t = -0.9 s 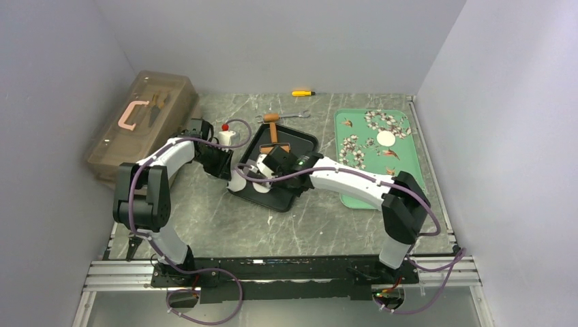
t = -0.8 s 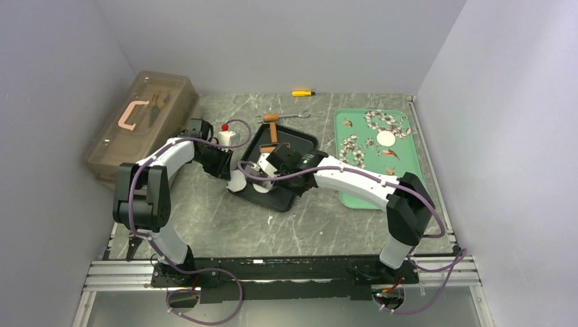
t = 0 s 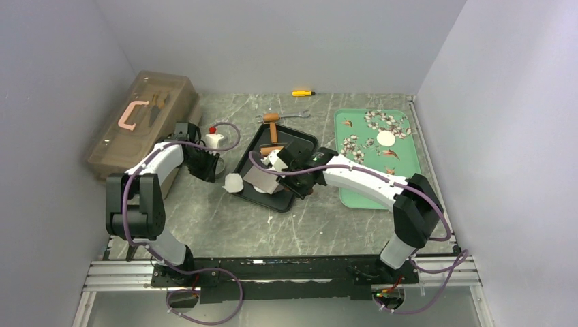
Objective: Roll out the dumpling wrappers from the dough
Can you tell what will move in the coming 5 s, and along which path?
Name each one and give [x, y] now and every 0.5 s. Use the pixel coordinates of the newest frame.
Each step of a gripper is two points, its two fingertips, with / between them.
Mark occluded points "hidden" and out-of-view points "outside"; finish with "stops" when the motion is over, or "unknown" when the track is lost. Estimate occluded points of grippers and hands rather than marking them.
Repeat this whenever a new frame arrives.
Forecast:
round white dough wrapper: [233, 182] [233, 184] [232, 186] [235, 183] [241, 184] [240, 184] [239, 185] [238, 185] [238, 182] [241, 170] [274, 143]
metal spatula with wooden handle: [276, 184] [275, 187] [272, 193] [272, 191] [275, 194] [273, 195] [272, 195] [272, 194] [272, 192] [275, 181] [303, 163]
robot's left gripper: [212, 179]/[215, 180] [218, 183]/[220, 184] [223, 187]/[225, 188] [227, 182]/[229, 183] [230, 182]/[231, 183] [232, 183]/[234, 184] [234, 177]/[236, 179] [235, 176]/[237, 177] [231, 162]/[234, 165] [217, 164]/[221, 166] [214, 160]/[218, 162]
robot's right gripper: [297, 195]/[301, 190] [296, 198]/[299, 192] [294, 205]/[297, 200] [292, 204]/[296, 199] [293, 210]/[297, 205] [289, 206]/[293, 202] [287, 208]/[291, 203] [286, 209]/[290, 204] [289, 210]/[292, 205] [292, 202]/[295, 197] [311, 179]/[316, 176]

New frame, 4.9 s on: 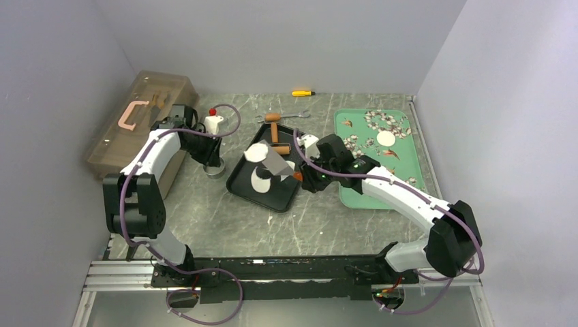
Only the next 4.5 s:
round white dough wrapper: [256, 152] [330, 117] [355, 135] hidden hidden [356, 137] stops
metal spatula with wooden handle: [288, 169] [349, 143] [368, 157] [362, 152] [374, 150] hidden [267, 173] stops
robot's left gripper: [216, 162]/[220, 165] [215, 157]/[220, 159] [215, 154]/[219, 157] [215, 154]/[219, 157] [215, 154]/[220, 157] [210, 152]/[219, 157] [192, 149]/[205, 153] [190, 147]/[208, 153] [185, 147]/[205, 150] [181, 151]/[203, 153]
robot's right gripper: [303, 185]/[308, 182] [349, 161]/[355, 160] [367, 170]/[374, 170] [365, 169]/[371, 167] [382, 169]/[388, 166] [331, 150]/[338, 148] [278, 186]/[283, 182] [277, 186]/[298, 171] [357, 134]/[384, 136] [384, 158]/[408, 169]

